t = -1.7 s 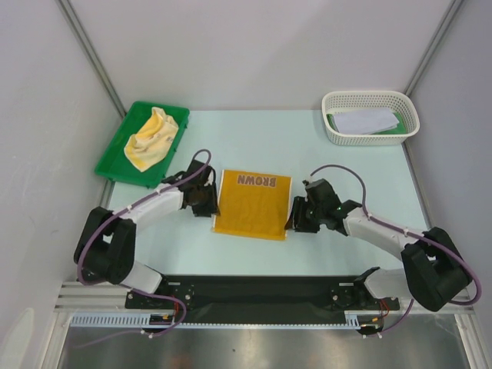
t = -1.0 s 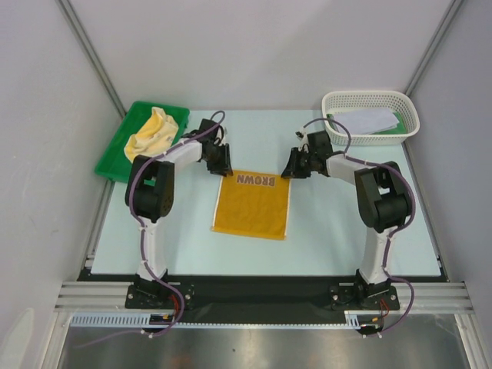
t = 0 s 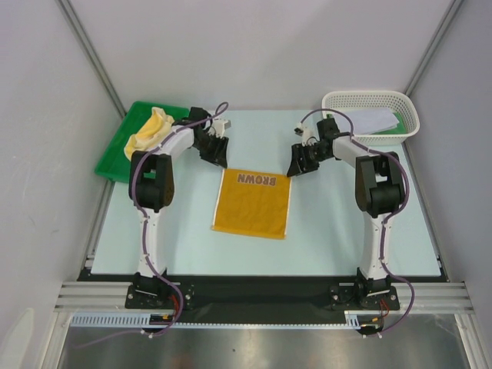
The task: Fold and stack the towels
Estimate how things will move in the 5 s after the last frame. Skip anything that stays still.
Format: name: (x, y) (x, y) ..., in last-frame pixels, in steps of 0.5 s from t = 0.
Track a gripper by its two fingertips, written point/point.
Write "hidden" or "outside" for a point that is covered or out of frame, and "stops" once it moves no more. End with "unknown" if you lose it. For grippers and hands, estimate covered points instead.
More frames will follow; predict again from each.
orange bear towel: (253, 204) (253, 204) (253, 204) (254, 200) (257, 194) (254, 201) (254, 206) stops
robot's left gripper: (220, 165)/(227, 167) (220, 167)/(226, 169) (225, 169)/(227, 170) (227, 168)/(227, 168) (226, 154)/(226, 154) (220, 179)/(220, 179) (219, 200)/(219, 200) (217, 208)/(217, 208) (208, 199)/(215, 201) (221, 207)/(227, 206) (219, 191)/(227, 190)
robot's right gripper: (288, 175)/(296, 174) (286, 176)/(291, 174) (288, 178)/(292, 177) (292, 177)/(292, 177) (297, 166)/(297, 166) (292, 191)/(292, 191) (291, 207)/(291, 207) (290, 213)/(290, 213) (287, 218)/(293, 216) (281, 219)/(285, 218) (279, 211)/(283, 210)

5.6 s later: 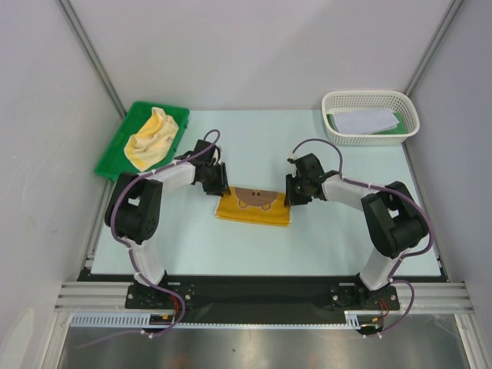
orange bear towel: (253, 207) (253, 207) (253, 207) (253, 207) (253, 208) (254, 209) (259, 202) (281, 164) (318, 127) (343, 118) (362, 114)
robot's left gripper: (223, 194)/(230, 193) (220, 191)/(229, 191) (213, 220)/(221, 219) (211, 196)/(222, 195) (216, 211)/(222, 210) (217, 214)/(223, 213) (205, 197)/(214, 195) (207, 191)/(216, 189) (211, 195)/(220, 194) stops
robot's right gripper: (286, 203)/(289, 203) (279, 204)/(283, 204) (280, 219)/(285, 220) (285, 204)/(302, 209) (279, 209)/(293, 212) (280, 212)/(285, 213) (288, 197)/(288, 197) (304, 149)/(304, 149) (347, 117)/(347, 117) (375, 112)/(375, 112) (385, 111)/(388, 112)

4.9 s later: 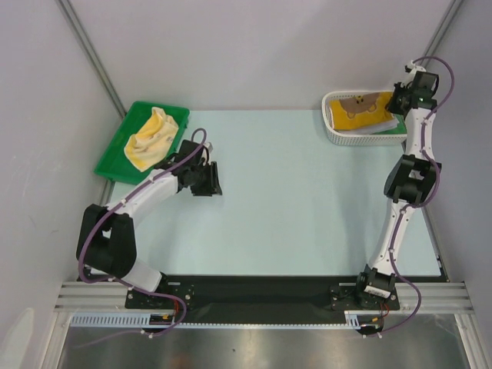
yellow chick towel: (151, 140) (151, 140) (151, 140) (152, 140) (152, 141) (170, 157) (217, 199) (251, 230) (251, 230) (257, 218) (272, 192)
robot's left gripper: (212, 194)/(221, 193) (210, 187)/(220, 187) (180, 141)/(195, 139) (142, 146)/(157, 141) (147, 148)/(154, 146) (170, 96)/(171, 96) (237, 183)/(242, 183) (228, 204)/(241, 205) (225, 221)/(236, 221) (234, 218)/(234, 218) (240, 199)/(240, 199)
robot's right gripper: (387, 107)/(387, 107) (381, 108)/(402, 114) (333, 87)/(358, 94) (261, 174)/(282, 173) (263, 175)/(283, 174) (271, 174)/(293, 172) (315, 178)/(340, 183) (295, 203)/(309, 204) (256, 219)/(271, 216) (276, 206)/(276, 206) (321, 209)/(327, 211)

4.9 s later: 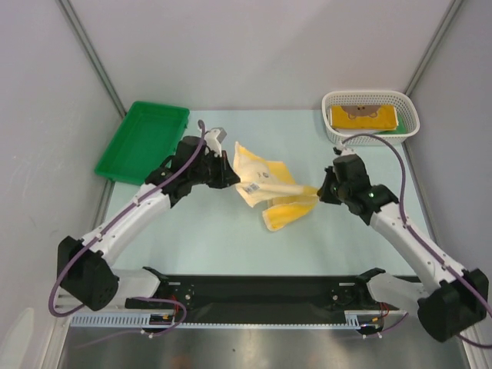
yellow chick towel: (273, 188) (270, 206) (268, 218) (268, 218) (269, 219) (279, 221) (283, 220) (283, 220) (282, 220) (282, 220) (283, 202)
robot's left gripper: (239, 181)/(239, 181) (233, 224)/(233, 224) (212, 213)/(222, 211) (201, 204)/(218, 201) (206, 210)/(222, 207) (223, 234)/(235, 232) (234, 236)/(243, 235) (240, 238)/(240, 238) (239, 238)/(239, 238) (238, 238)/(238, 238) (238, 219)/(238, 219)
robot's right gripper: (320, 193)/(320, 193) (293, 194)/(303, 194) (241, 174)/(248, 169) (233, 196)/(239, 190) (247, 195)/(247, 195) (279, 202)/(279, 202) (276, 194)/(283, 193) (267, 188)/(274, 185) (261, 190)/(266, 186) (260, 192)/(264, 188) (271, 182)/(271, 182)

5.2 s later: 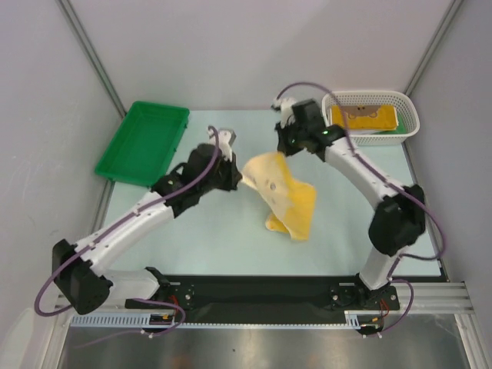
yellow chick towel: (283, 194) (275, 170) (278, 180) (274, 183) (263, 182) (267, 195) (268, 200) (267, 202) stops
robot's left gripper: (241, 176)/(241, 176) (223, 166)/(223, 166) (227, 147)/(227, 147) (231, 121)/(231, 121) (230, 135)/(230, 135) (238, 177)/(238, 177) (239, 209)/(239, 209) (237, 224)/(239, 227) (232, 218)/(243, 221) (232, 224)/(244, 221) (231, 228)/(242, 223)
robot's right gripper: (279, 149)/(279, 149) (327, 147)/(327, 147) (336, 135)/(336, 135) (299, 115)/(299, 115) (292, 125)/(292, 125) (303, 160)/(303, 160) (303, 191)/(303, 191) (303, 210)/(307, 210) (301, 210)/(310, 214) (299, 214)/(306, 218) (299, 215)/(304, 218)

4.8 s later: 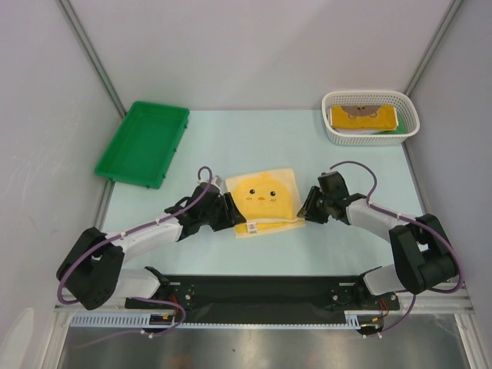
yellow chick towel: (265, 203) (265, 203) (265, 203) (264, 204) (265, 204) (265, 204) (265, 206) (264, 208) (264, 211) (264, 214) (264, 217)
robot's left gripper: (234, 224)/(245, 220) (233, 226)/(243, 220) (233, 222)/(242, 216) (233, 227)/(241, 220) (236, 223)/(236, 223) (233, 188)/(233, 188) (239, 230)/(239, 230) (238, 232)/(238, 232) (236, 242)/(236, 242) (238, 247)/(238, 247) (233, 249)/(241, 248)
robot's right gripper: (298, 214)/(304, 217) (300, 218)/(302, 219) (298, 219)/(300, 219) (298, 220)/(299, 221) (299, 220)/(299, 220) (297, 179)/(297, 179) (299, 219)/(299, 219) (301, 221)/(301, 221) (301, 229)/(301, 229) (304, 233)/(304, 233) (307, 232)/(312, 233)

